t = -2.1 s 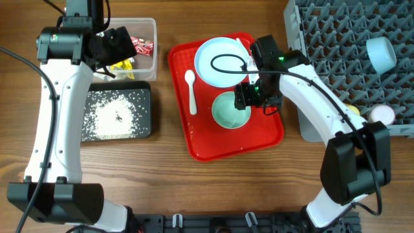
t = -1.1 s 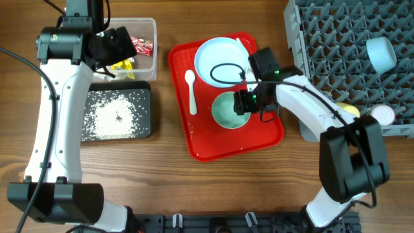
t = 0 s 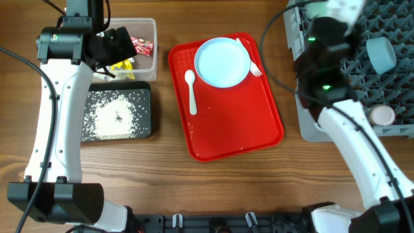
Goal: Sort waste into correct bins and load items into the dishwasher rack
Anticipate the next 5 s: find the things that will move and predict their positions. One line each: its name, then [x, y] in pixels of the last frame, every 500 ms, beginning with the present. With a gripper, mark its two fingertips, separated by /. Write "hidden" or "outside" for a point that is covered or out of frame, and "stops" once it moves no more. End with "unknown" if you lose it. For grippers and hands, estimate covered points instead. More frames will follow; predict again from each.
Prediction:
green bowl: [320, 8] [396, 6] [400, 4] hidden hidden hidden hidden hidden [411, 67] stops
robot's right gripper: [363, 8]/[363, 8] outside [405, 13]/[406, 13] outside outside outside outside outside [395, 21]/outside [339, 16]/[377, 17] [231, 44]/[257, 36]

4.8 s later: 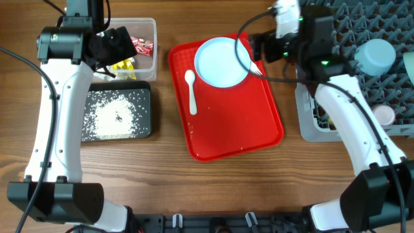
light blue plate: [222, 62] [222, 62] [220, 65] [218, 69] [227, 60] [332, 21] [363, 11] [352, 20] stops
robot's right gripper: [245, 39]/[275, 28] [235, 62]/[249, 64] [243, 75]/[248, 77] [244, 75]/[244, 75] [258, 58]/[259, 58] outside [402, 5]/[402, 5] [379, 13]/[385, 13] outside/[385, 7] [235, 45]/[263, 39] [232, 65]/[252, 60]

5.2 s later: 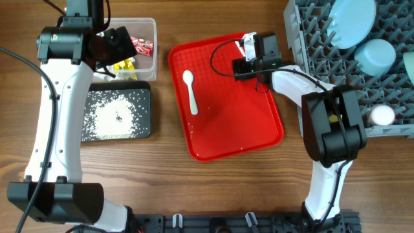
white plastic fork: [247, 60] [246, 65] [246, 70] [290, 63] [323, 61] [314, 76] stops
white plastic spoon: [190, 91] [190, 91] [190, 91] [190, 91] [190, 91] [190, 91] [190, 91] [190, 91] [192, 91] [191, 91] [204, 80]
robot's right gripper: [233, 66]/[252, 61] [244, 66]/[248, 65] [246, 71]/[247, 70] [298, 58]/[299, 58] [323, 57]/[324, 57] [297, 60]/[320, 57] [193, 86]/[210, 80] [192, 103]/[207, 97] [193, 105]/[205, 99] [196, 103]/[200, 101] [207, 96]/[211, 95]

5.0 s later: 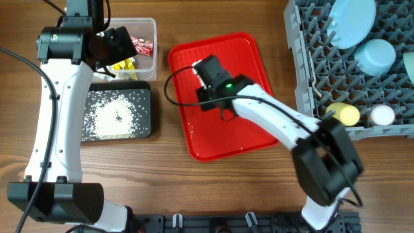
white plastic spoon: [204, 80] [290, 47] [301, 58] [312, 70] stops
robot's right gripper: [207, 96]/[211, 95] [290, 60]/[295, 60] [324, 60]/[329, 59] [317, 61]/[335, 59] [308, 57]/[345, 57] [338, 79]/[391, 74] [334, 72]/[388, 64] [301, 112]/[342, 104] [287, 122]/[321, 116] stops

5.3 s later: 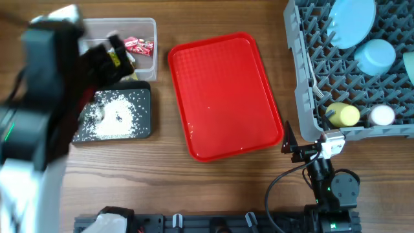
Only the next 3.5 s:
robot's left gripper: [78, 59]/[121, 45] [49, 102]/[88, 87] [93, 121]/[122, 113] [96, 128]/[123, 118] stops

